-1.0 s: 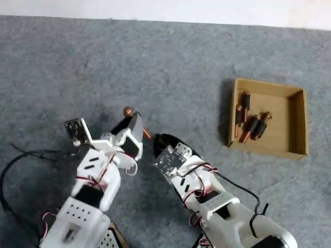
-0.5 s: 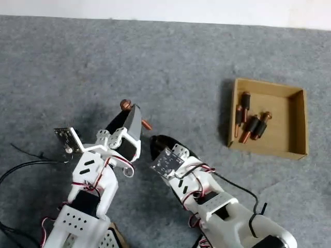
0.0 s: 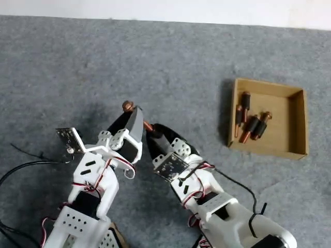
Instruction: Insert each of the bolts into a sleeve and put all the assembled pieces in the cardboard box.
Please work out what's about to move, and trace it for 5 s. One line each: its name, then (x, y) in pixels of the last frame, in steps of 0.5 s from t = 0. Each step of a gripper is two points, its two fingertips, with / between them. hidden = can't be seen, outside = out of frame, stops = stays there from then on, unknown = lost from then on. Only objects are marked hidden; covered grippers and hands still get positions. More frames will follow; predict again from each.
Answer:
copper bolt: (139, 117) (148, 127) (155, 133) (172, 131) (208, 117) (260, 93) hidden (284, 116) stops
black sleeve: (161, 142) (162, 142) (164, 142) (176, 137) (197, 127) hidden hidden hidden (288, 111) stops
copper bolt with black sleeve: (262, 126) (262, 126) (262, 126) (262, 126) (262, 126) hidden (270, 136) (278, 141) (281, 142) stops
left gripper: (130, 110)/(138, 106) (138, 119)/(147, 116) (142, 125)/(156, 122) (131, 124)/(164, 120) (109, 111)/(121, 104) (109, 111)/(113, 113) (109, 111)/(113, 113) (109, 111)/(113, 113) (109, 111)/(113, 113) (111, 125)/(115, 127) (109, 156)/(113, 157)
right gripper: (147, 130)/(156, 123) (147, 130)/(156, 124) (149, 130)/(158, 123) (164, 125)/(173, 118) (200, 111)/(212, 105) (258, 94)/(268, 91) (277, 123)/(286, 118) (282, 105)/(296, 106) (231, 120)/(241, 118) (216, 128)/(219, 130) (205, 158)/(209, 159)

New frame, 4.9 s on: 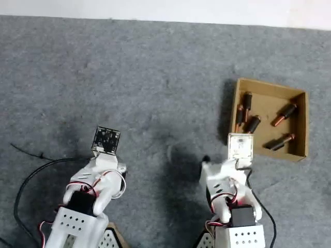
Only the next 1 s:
left gripper: (110, 155)/(114, 157) (104, 159)/(109, 161) (98, 163)/(103, 165)
right gripper: (205, 157)/(208, 158) (206, 164)/(209, 165) (207, 172)/(210, 172)

